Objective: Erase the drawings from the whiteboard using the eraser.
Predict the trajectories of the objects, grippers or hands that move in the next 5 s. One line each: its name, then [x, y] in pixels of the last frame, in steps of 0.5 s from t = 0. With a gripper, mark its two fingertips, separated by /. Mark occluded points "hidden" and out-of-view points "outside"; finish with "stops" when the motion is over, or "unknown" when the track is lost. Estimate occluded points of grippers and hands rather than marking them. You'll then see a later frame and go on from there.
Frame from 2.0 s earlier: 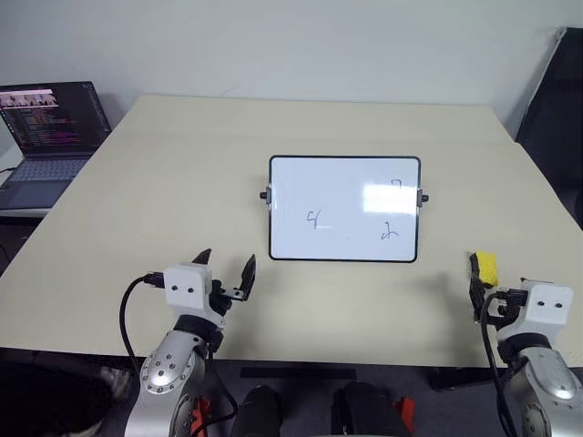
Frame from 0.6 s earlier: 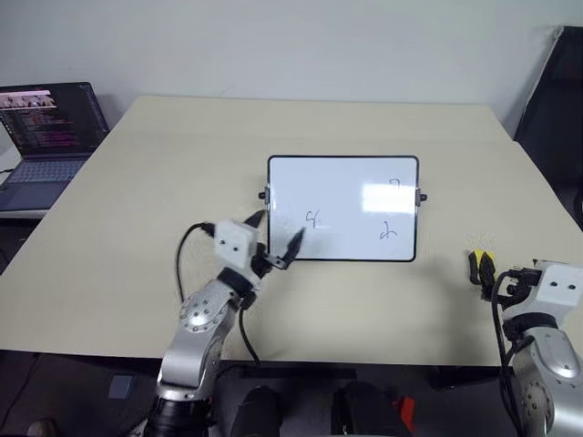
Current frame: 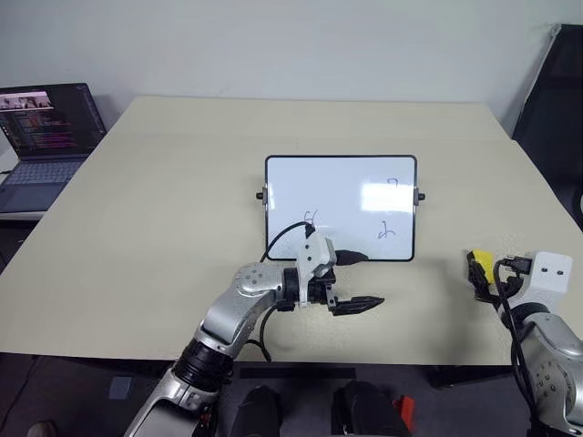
yellow and black eraser: [482, 268] [482, 268] [482, 268] [480, 266] [475, 252] [426, 228] [393, 227] [397, 248] [399, 228] [390, 244] [406, 237]
left gripper: [369, 258]/[384, 299] [367, 258]/[383, 300] [366, 257]/[382, 298] [366, 256]/[382, 297] [353, 240]/[373, 279] [334, 227]/[354, 261] [334, 226]/[353, 260] [332, 225]/[353, 259] [332, 224]/[353, 259] [326, 223]/[348, 255] [326, 218]/[350, 249]
right gripper: [471, 258]/[516, 259] [455, 254]/[500, 249] [456, 254]/[498, 249] [467, 252]/[491, 251] [460, 241]/[486, 240] [412, 220]/[438, 223] [379, 222]/[403, 221] [383, 246]/[407, 242] [386, 226]/[410, 224] [376, 244]/[400, 239] [392, 234]/[416, 231]

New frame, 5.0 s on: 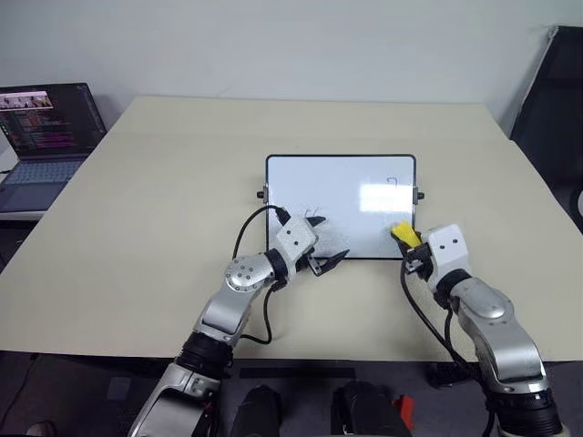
yellow and black eraser: [406, 237] [393, 189] [395, 172] [393, 168] [394, 170] [381, 190] [373, 173] [369, 200] [367, 200] [354, 200] [325, 193]
black-framed whiteboard: [341, 207] [341, 206] [341, 202] [336, 196] [334, 196] [327, 203] [325, 197] [325, 205] [325, 204] [329, 204] [332, 205]
left gripper: [326, 218]/[350, 249] [328, 188]/[354, 221] [329, 183]/[356, 217] [328, 185]/[356, 218] [326, 187]/[353, 220] [324, 187]/[351, 220] [323, 190]/[350, 222] [321, 193]/[348, 226] [299, 209]/[328, 239] [273, 234]/[305, 260] [262, 234]/[296, 258]
right gripper: [392, 234]/[416, 231] [380, 187]/[404, 184] [383, 171]/[406, 168] [381, 167]/[405, 163] [380, 169]/[404, 165] [367, 188]/[392, 185] [360, 171]/[384, 167] [355, 198]/[379, 196] [352, 198]/[377, 195] [338, 198]/[363, 195] [310, 193]/[332, 186]

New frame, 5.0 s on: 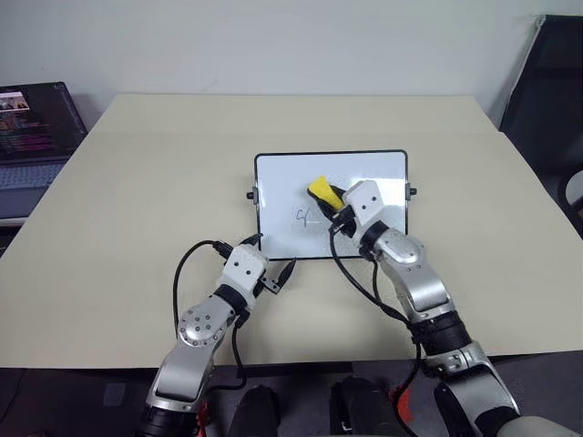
yellow and black eraser: [325, 193] [302, 220] [307, 235] [322, 229] [331, 193] [322, 232] [389, 197] [439, 219] [461, 249] [467, 256] [470, 258]
black-framed whiteboard: [332, 205] [332, 205] [334, 205] [338, 206] [342, 205] [339, 205] [344, 206] [341, 205] stops
left gripper: [262, 234]/[296, 258] [260, 231]/[295, 253] [261, 234]/[296, 257] [263, 239]/[298, 261] [265, 237]/[300, 259] [266, 234]/[301, 258] [299, 215]/[330, 243] [329, 231]/[349, 267] [352, 254]/[360, 296] [352, 254]/[358, 296] [346, 246]/[354, 288]
right gripper: [310, 193]/[332, 186] [291, 226]/[309, 213] [298, 242]/[314, 227] [312, 235]/[327, 221] [321, 198]/[337, 186] [312, 238]/[328, 224] [373, 196]/[397, 189] [424, 217]/[448, 212] [446, 244]/[470, 239] [454, 247]/[485, 242] [460, 242]/[501, 238]

